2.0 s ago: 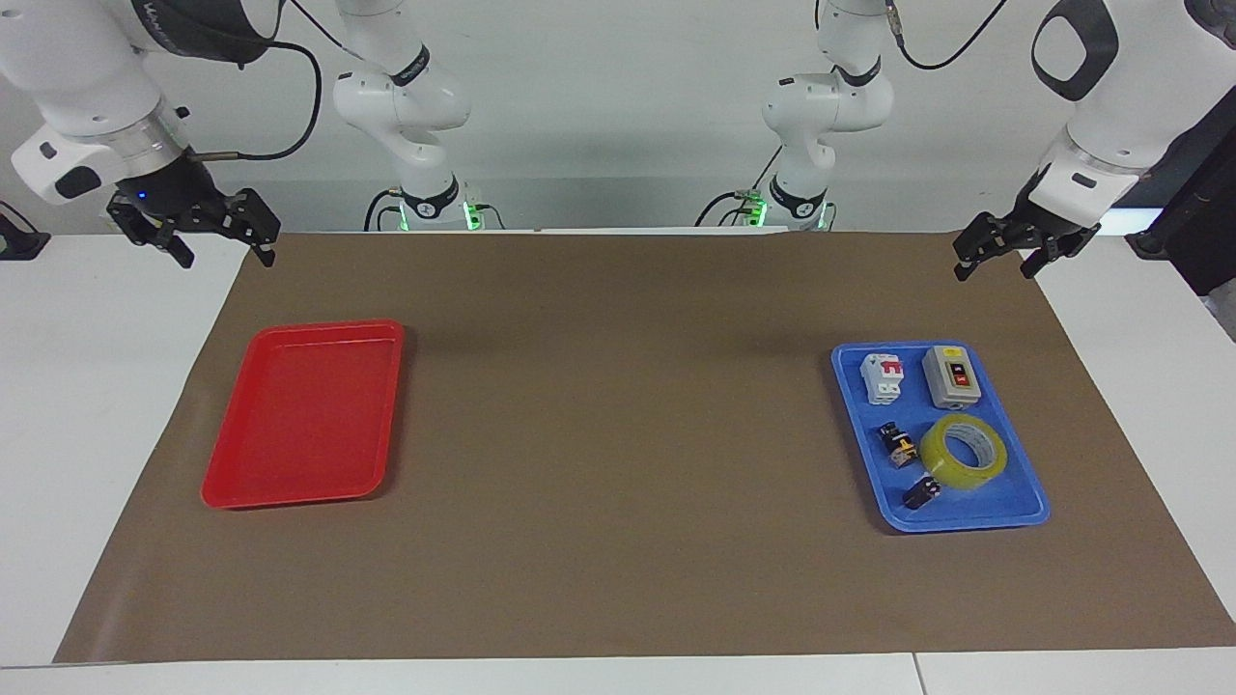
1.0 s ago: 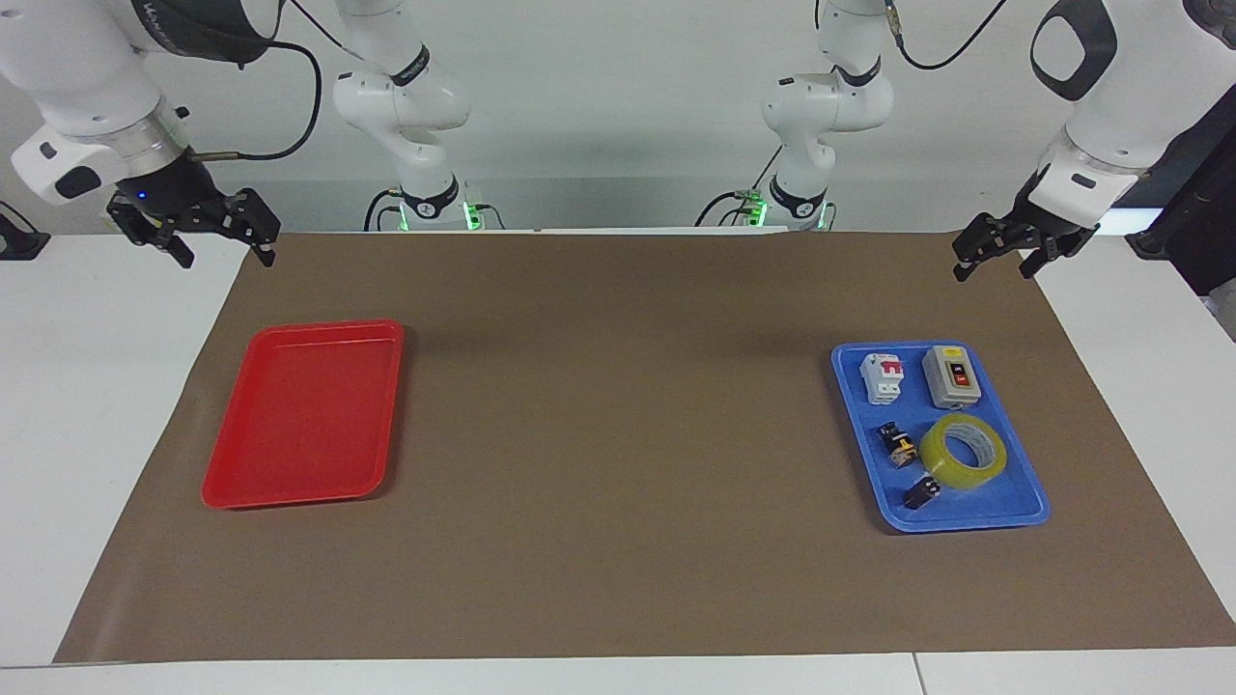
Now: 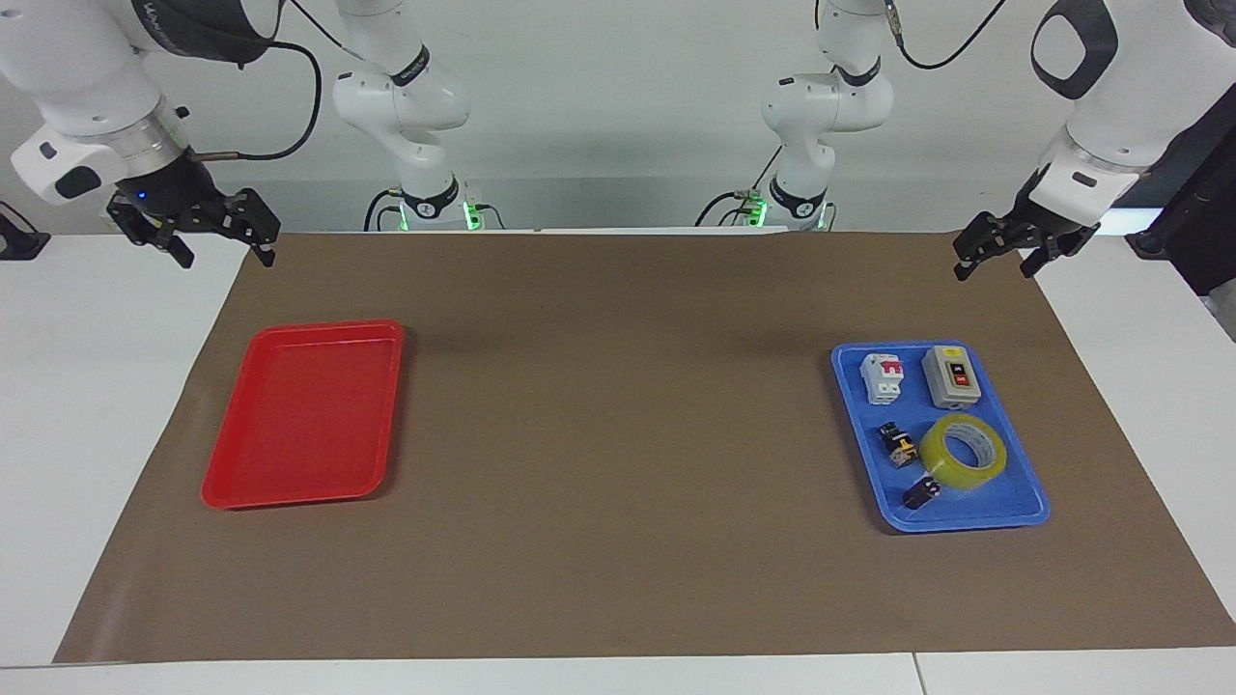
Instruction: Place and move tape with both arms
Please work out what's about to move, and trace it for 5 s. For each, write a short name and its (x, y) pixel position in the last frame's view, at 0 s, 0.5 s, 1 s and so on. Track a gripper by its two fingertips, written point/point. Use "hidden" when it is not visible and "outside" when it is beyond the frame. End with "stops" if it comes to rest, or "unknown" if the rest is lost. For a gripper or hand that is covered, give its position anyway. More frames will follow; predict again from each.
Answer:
right gripper: (960, 280)/(1026, 276) (958, 280)/(1024, 276) (957, 280)/(1022, 276) (954, 280)/(1020, 276) (954, 280)/(1020, 276) (954, 280)/(1020, 276) (956, 283)/(1023, 281) (975, 324)/(1041, 320) (986, 393)/(1048, 389) (975, 432)/(1031, 429) (966, 448)/(1002, 448)

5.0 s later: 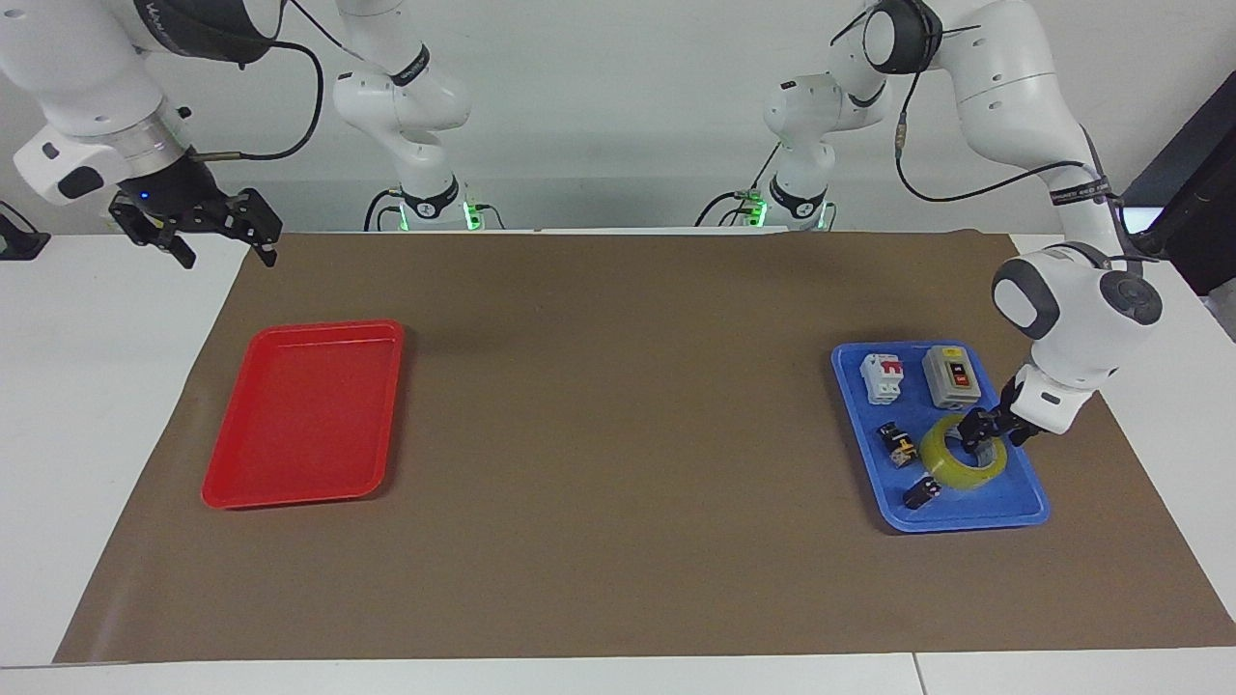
yellow tape roll: (964, 450) (962, 449) (949, 411) (856, 398) (703, 399) (621, 407) (610, 405) stops
left gripper: (191, 268)/(270, 265) (191, 268)/(270, 265) (191, 268)/(270, 265) (191, 268)/(270, 265) (191, 268)/(270, 265) (191, 268)/(270, 265) (204, 275)/(284, 271) (350, 320)/(426, 310) (491, 396)/(558, 384) (540, 408)/(597, 396) (567, 417)/(618, 403)
right gripper: (966, 448)/(1002, 448) (971, 449)/(987, 443) (961, 412)/(975, 403) (873, 399)/(887, 390) (722, 398)/(738, 388) (631, 405)/(657, 399) (694, 378)/(750, 367) (827, 354)/(890, 342) (923, 308)/(988, 301) (973, 272)/(1039, 263) (974, 267)/(1041, 263)

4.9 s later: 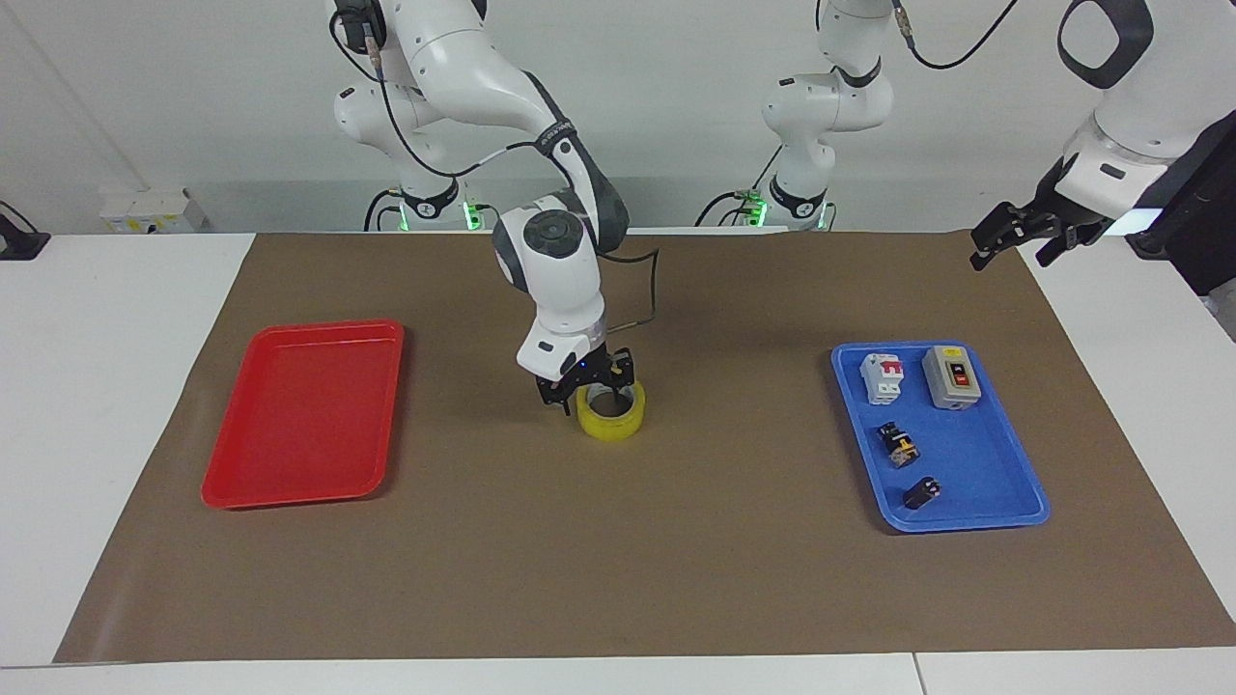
yellow tape roll: (610, 404) (610, 404) (613, 410) (585, 410) (429, 412) (346, 416) (317, 413) stops
left gripper: (568, 415)/(620, 402) (566, 421)/(614, 407) (575, 419)/(600, 410) (548, 417)/(566, 410) (399, 423)/(415, 409) (316, 426)/(332, 410) (286, 423)/(302, 407) (275, 421)/(300, 407) (261, 411)/(314, 395) (231, 340)/(308, 325) (204, 261)/(285, 252)

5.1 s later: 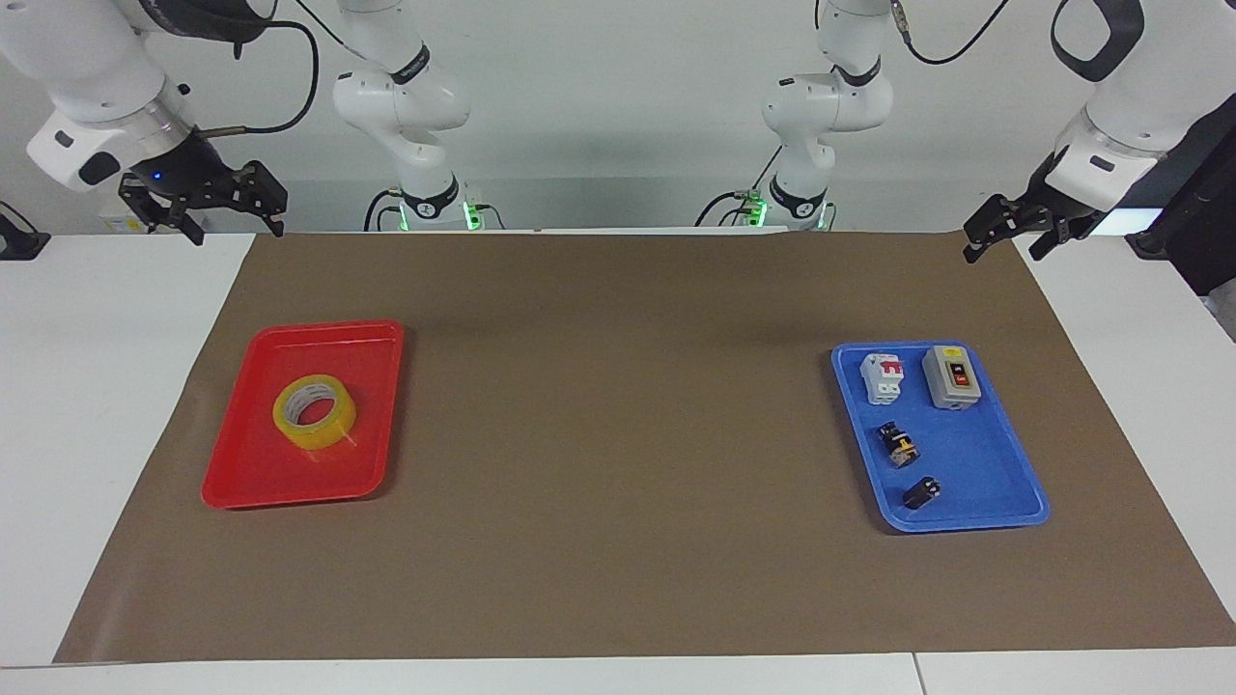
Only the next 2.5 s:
left gripper: (199, 243)/(280, 236) (176, 241)/(255, 238) (179, 245)/(261, 239) stops

